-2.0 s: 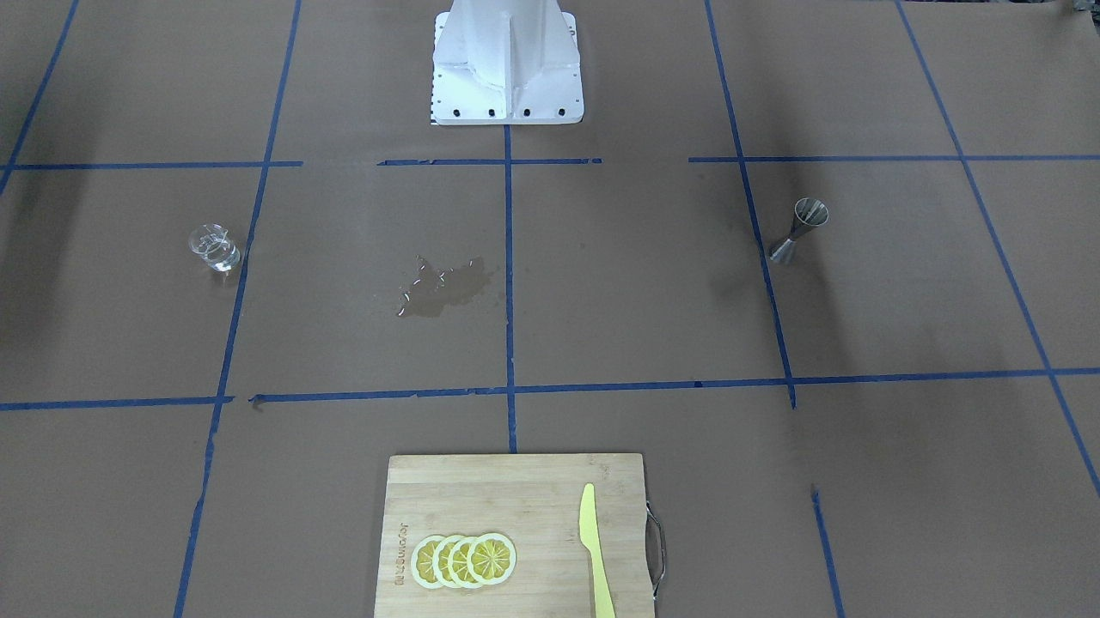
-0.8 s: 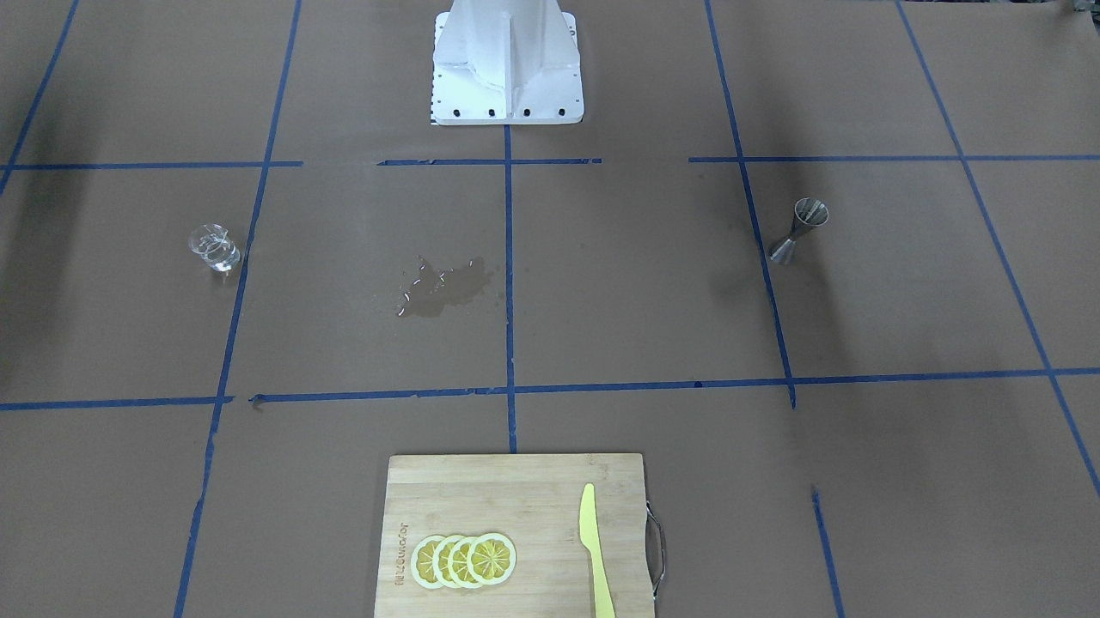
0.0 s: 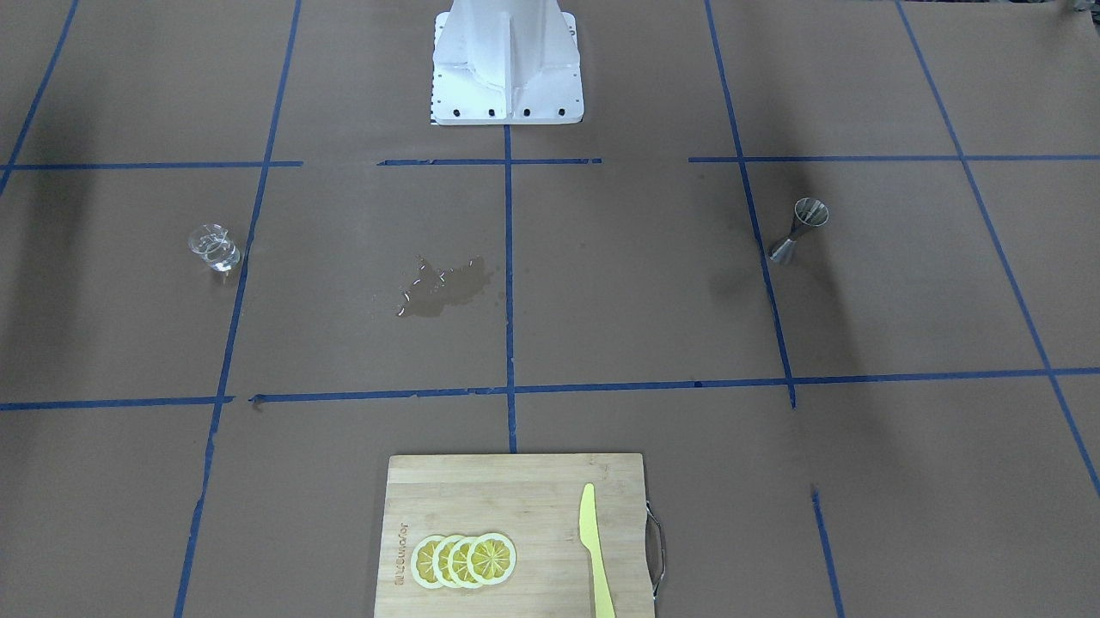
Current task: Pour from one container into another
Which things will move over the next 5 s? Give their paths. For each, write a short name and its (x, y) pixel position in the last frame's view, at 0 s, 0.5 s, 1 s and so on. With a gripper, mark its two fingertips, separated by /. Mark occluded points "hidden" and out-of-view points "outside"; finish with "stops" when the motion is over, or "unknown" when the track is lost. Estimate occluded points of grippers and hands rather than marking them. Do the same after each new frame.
robot's left gripper: outside outside outside/(1090, 194) (1042, 213)/(964, 183) (947, 209)/(878, 191) (929, 205)/(862, 200) (883, 221)/(820, 217) (862, 224)/(801, 219) (842, 225)/(784, 220) (828, 230)/(771, 225) (824, 234)/(767, 228)

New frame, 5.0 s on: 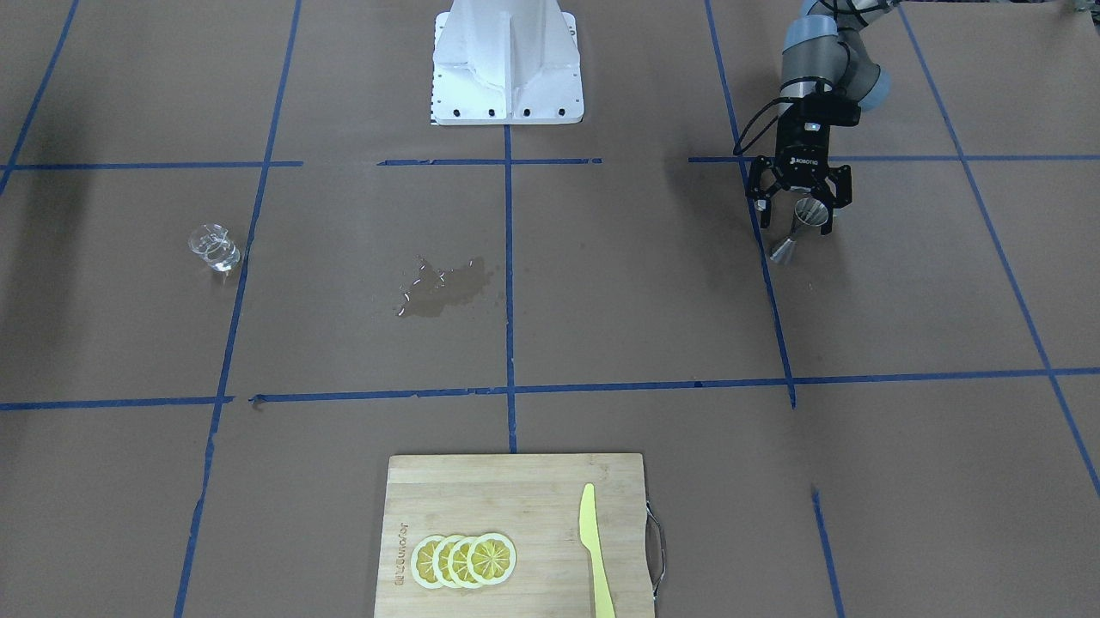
steel jigger: (799, 230) (799, 230) (799, 230) (799, 230) (799, 230) (800, 228) (802, 222) (804, 216) (779, 210) (746, 204) (699, 198)
robot's left gripper: (823, 234)/(767, 228) (820, 238)/(767, 232) (817, 241)/(771, 236) (809, 243)/(776, 239) (811, 244)/(774, 239) (814, 248)/(777, 243) (803, 249)/(788, 247) (802, 241)/(788, 238) (790, 224)/(776, 221) (753, 221)/(740, 215) (692, 224)/(681, 215)

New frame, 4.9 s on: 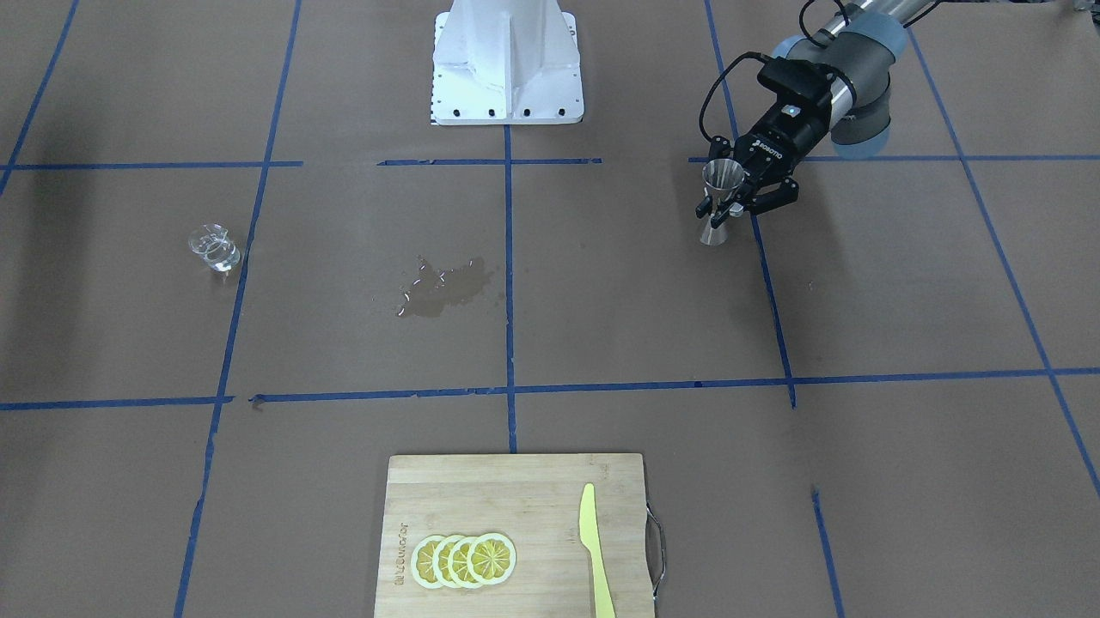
steel jigger: (720, 199) (631, 195) (546, 191) (535, 192) (524, 193) stops
robot's left gripper: (712, 224)/(699, 216) (595, 226)/(588, 216) (535, 215)/(529, 202) (505, 215)/(502, 203) (505, 216)/(502, 203) (508, 218)/(505, 205) stops
robot's right gripper: outside outside outside (23, 211)/outside (142, 170)/(74, 173) (169, 181)/(101, 184) (190, 219)/(123, 223) (203, 229)/(138, 236) (204, 239)/(137, 243) (209, 247)/(142, 248) (234, 259)/(168, 260)

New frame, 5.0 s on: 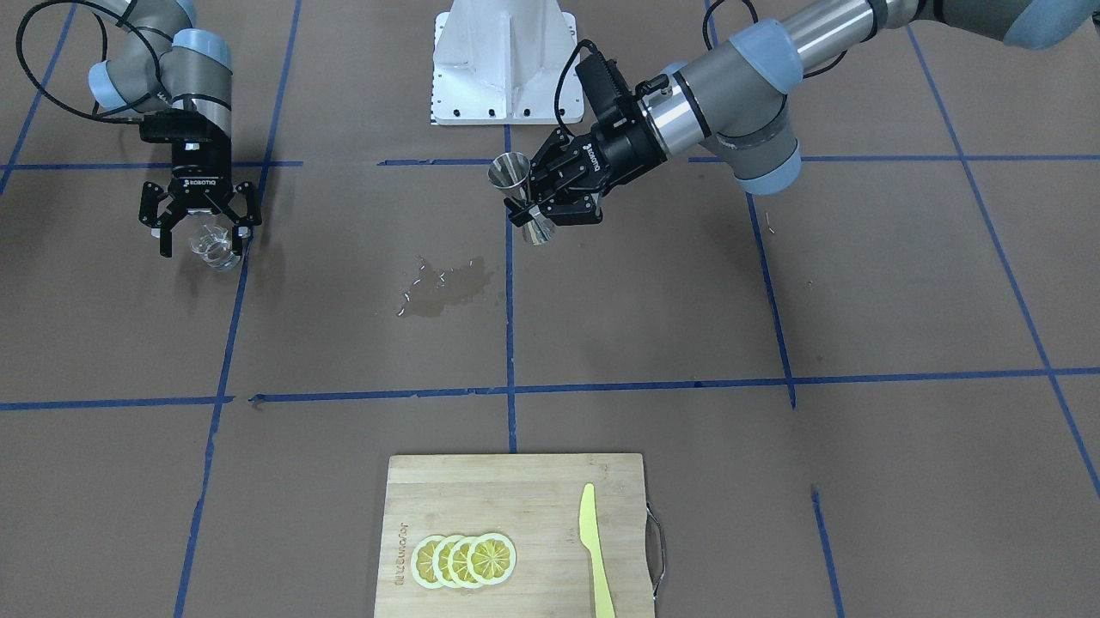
small clear glass cup: (215, 247) (215, 247) (215, 247) (215, 247) (214, 247) (213, 245) (213, 240) (210, 232) (210, 223) (230, 220) (250, 218)
robot's right gripper: (235, 259)/(168, 260) (238, 258)/(173, 258) (235, 259)/(184, 260) (234, 261)/(188, 262) (232, 262)/(191, 263) (231, 262)/(196, 263) (232, 257)/(198, 259) (228, 251)/(191, 252) (229, 238)/(191, 241) (267, 234)/(230, 239) (273, 235)/(234, 239)

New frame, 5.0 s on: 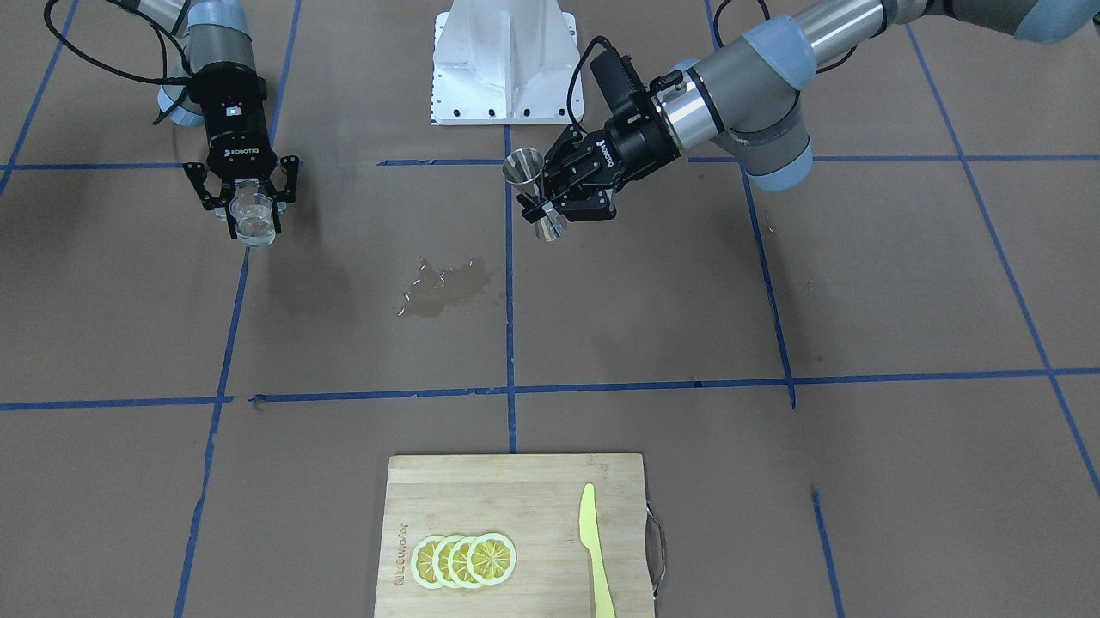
small clear glass cup: (251, 218) (274, 242) (297, 266) (329, 244) (364, 210) (398, 180) (427, 167) (432, 168) (438, 169) (447, 172) (459, 174)
robot's right gripper: (273, 235)/(234, 239) (269, 261)/(226, 266) (313, 288)/(269, 294) (348, 255)/(300, 262) (386, 218)/(338, 224) (420, 193)/(376, 198) (454, 179)/(410, 182) (455, 181)/(411, 181) (458, 186)/(415, 184) (457, 192)/(414, 189) (481, 192)/(441, 187)

